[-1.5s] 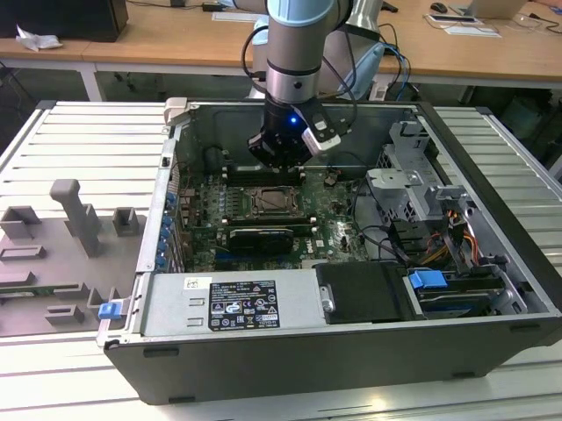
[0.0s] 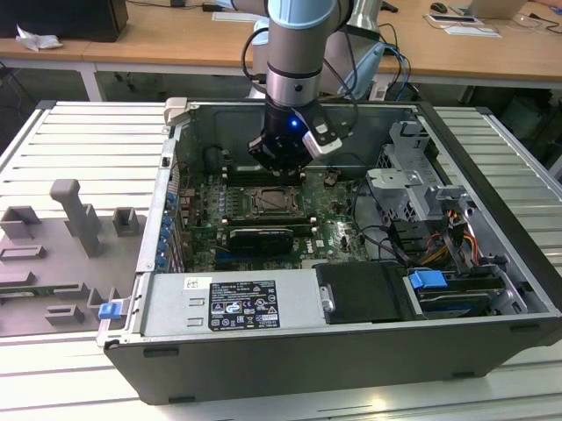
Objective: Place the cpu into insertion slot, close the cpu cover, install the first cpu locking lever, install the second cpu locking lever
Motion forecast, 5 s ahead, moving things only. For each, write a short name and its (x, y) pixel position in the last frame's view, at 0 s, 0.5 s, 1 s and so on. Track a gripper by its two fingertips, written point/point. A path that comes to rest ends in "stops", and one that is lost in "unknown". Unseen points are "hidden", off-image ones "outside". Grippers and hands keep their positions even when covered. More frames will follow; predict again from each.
gripper: (283, 185)/(282, 185) (284, 176)/(283, 176) (284, 171)/(284, 171) (285, 173)/(284, 173) (285, 178)/(285, 178) (286, 180)/(285, 180) (286, 182)/(286, 182) (286, 182)/(286, 182) (287, 186)/(287, 186) (287, 189)/(287, 189) (288, 193)/(288, 193)

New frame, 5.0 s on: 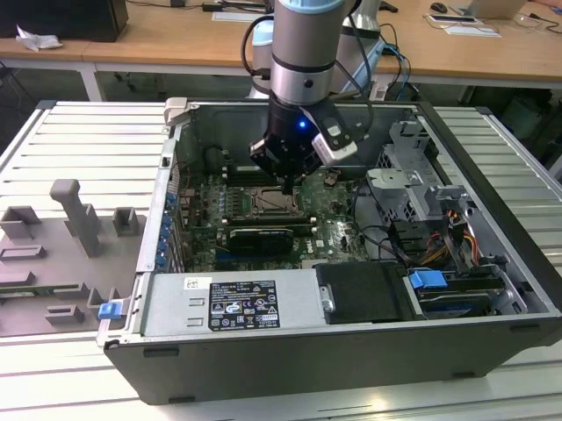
gripper: (288, 193)/(288, 193) (287, 195)/(287, 196) (287, 199)/(287, 199) (284, 201)/(283, 201) (282, 204)/(282, 204) (280, 205)/(279, 205) (276, 205)/(275, 205) (267, 207)/(267, 207) (266, 210)/(265, 210) (264, 210)/(263, 210) (261, 211)/(261, 211)

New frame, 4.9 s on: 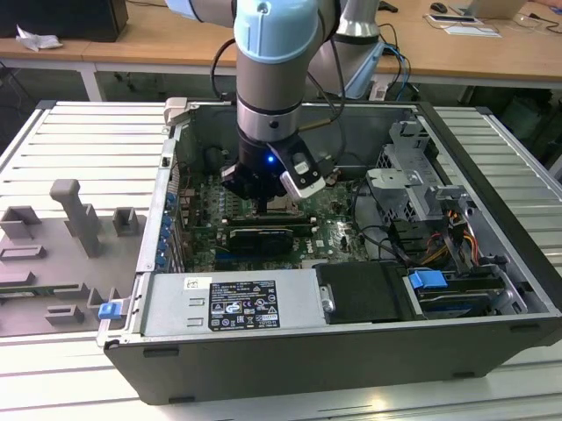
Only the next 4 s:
gripper: (262, 211)/(262, 211) (258, 214)/(257, 214) (256, 215)/(255, 215) (255, 217)/(254, 217) (253, 216)/(253, 216) stops

